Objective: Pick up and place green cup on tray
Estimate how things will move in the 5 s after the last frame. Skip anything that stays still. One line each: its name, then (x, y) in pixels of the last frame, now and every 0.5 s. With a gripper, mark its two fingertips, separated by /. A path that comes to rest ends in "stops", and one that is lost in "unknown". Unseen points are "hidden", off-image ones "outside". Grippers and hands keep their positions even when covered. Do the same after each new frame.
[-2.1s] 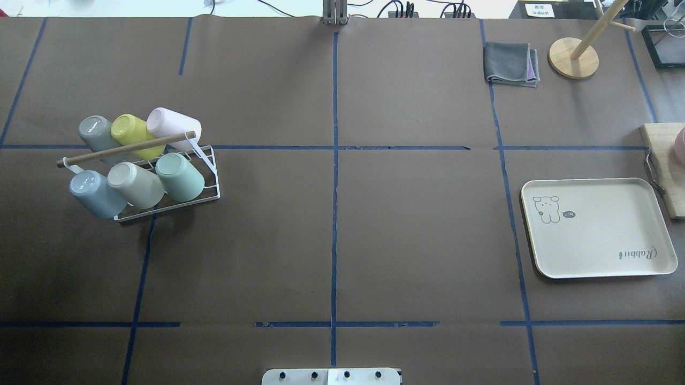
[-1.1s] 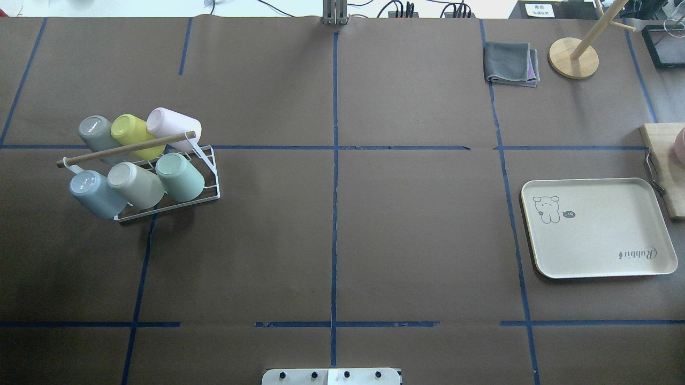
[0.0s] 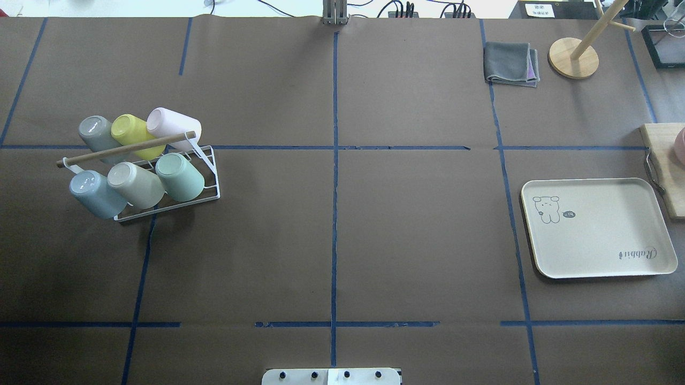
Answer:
cream rabbit tray: (598, 228) (598, 228) (598, 228) (598, 228) (598, 228) (598, 228) (598, 228) (599, 228) (602, 226) (602, 209) (603, 191)
robot's right gripper: outside outside (675, 194)/outside (658, 220)/outside (648, 230)/(682, 234) (650, 233)/(673, 237) (657, 238)/(676, 241) (659, 239)/(677, 242) (664, 240)/(672, 241) (666, 233)/(669, 234) (681, 204)/(683, 204)

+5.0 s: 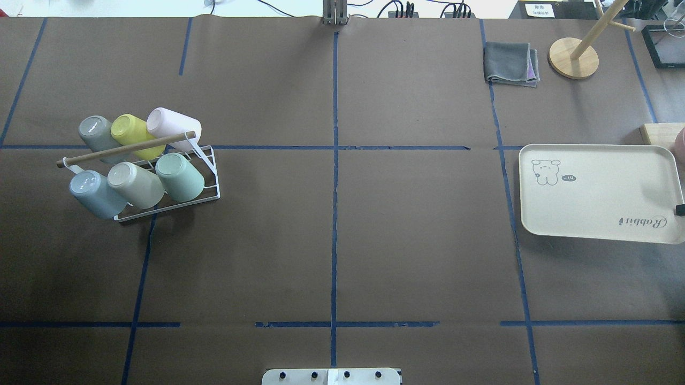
cream rabbit tray: (603, 192) (594, 162) (503, 125) (390, 162) (349, 204) (332, 228) stops
robot's left gripper: outside outside outside outside outside outside outside outside outside outside outside/(3, 142)
robot's right gripper: (681, 205)/(683, 205) (663, 173)/(665, 174) (552, 149)/(554, 150) (453, 186)/(455, 186) (412, 228)/(414, 228) (401, 238)/(404, 239) (392, 225)/(417, 227) (416, 191)/(457, 198) (460, 167)/(504, 168) (516, 160)/(560, 154) (568, 164)/(612, 157)

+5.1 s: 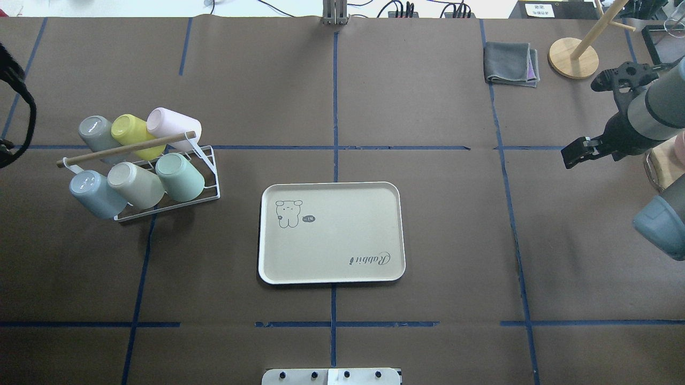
robot's left gripper: outside/(16, 150) (42, 122)/(58, 181) (112, 142)/(94, 187) (164, 150)/(124, 186) (187, 163)/(144, 192) (202, 170)/(160, 194) (198, 162)/(156, 184) (198, 158)/(158, 180) (197, 160)/(158, 180) (192, 160)/(162, 176) (190, 158)/(161, 173)
robot's right gripper: (575, 166)/(619, 159) (584, 169)/(627, 163) (583, 170)/(627, 165) (584, 171)/(627, 166) (584, 171)/(628, 166) (585, 171)/(628, 166) (587, 171)/(630, 167) stops

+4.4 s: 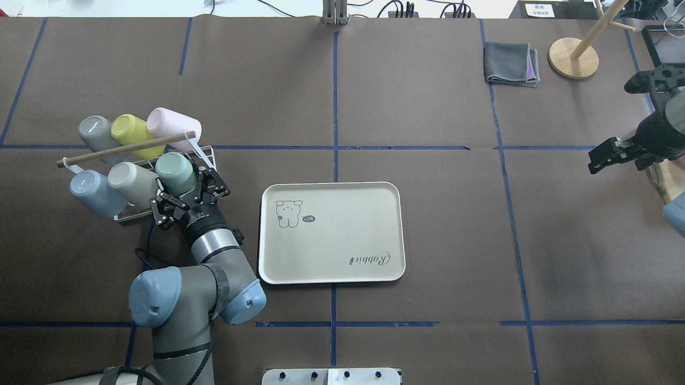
mint green cup: (178, 175) (175, 172) (171, 168) (166, 162) (161, 159) (161, 160) (160, 161) (158, 161) (144, 154) (122, 140) (128, 129)
robot's left gripper: (194, 160)/(160, 177) (190, 159)/(162, 174) (186, 152)/(158, 167) (180, 145)/(151, 161) (179, 146)/(149, 162) (179, 147)/(149, 163) (177, 148)/(147, 164) (177, 148)/(145, 164) (169, 143)/(136, 160) (145, 124)/(111, 144) (144, 104)/(119, 135)

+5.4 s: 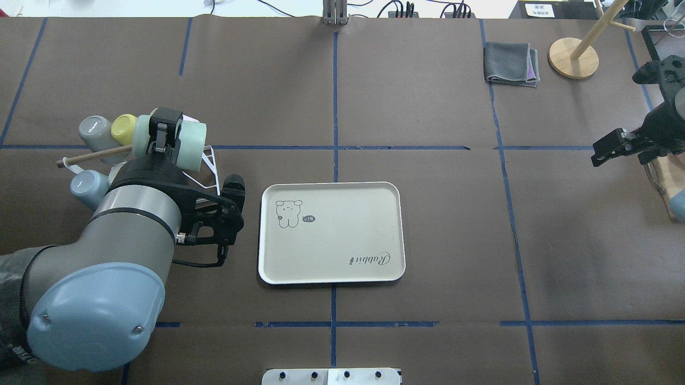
mint green cup: (170, 142) (253, 155) (297, 163) (319, 176) (321, 184) (320, 192) (328, 201) (330, 206) (331, 211) (328, 218) (329, 220)
robot's left gripper: (176, 114)/(169, 152) (239, 135)/(257, 171) (297, 155)/(323, 181) (312, 168)/(339, 188) (313, 180)/(339, 196) (310, 186)/(336, 201) (320, 195)/(345, 210) (323, 201)/(348, 216) (322, 201)/(352, 219) (323, 200)/(358, 221) (333, 196)/(368, 220)
robot's right gripper: (595, 162)/(638, 160) (595, 162)/(638, 159) (595, 162)/(639, 160) (595, 162)/(639, 160) (601, 159)/(645, 157) (635, 151)/(678, 147) (667, 150)/outside (673, 150)/outside (674, 151)/outside stops

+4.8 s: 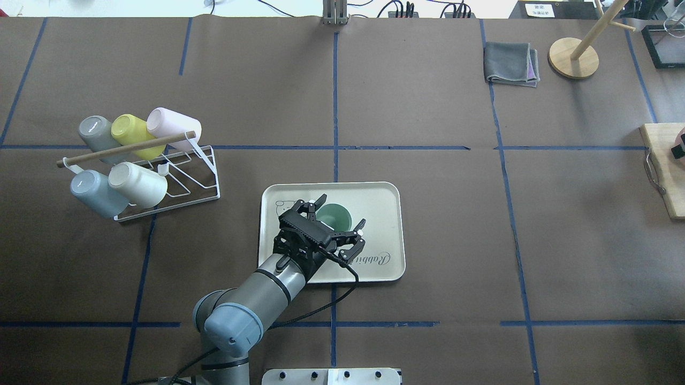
robot's left gripper: (329, 198)/(364, 221) (333, 187)/(369, 212) (335, 157)/(373, 185) (314, 112)/(354, 140) (208, 54)/(248, 78) (44, 15)/(82, 34) outside outside outside outside outside
robot's right gripper: (676, 154)/outside (675, 154)/outside (677, 152)/outside (684, 148)/outside outside outside outside stops

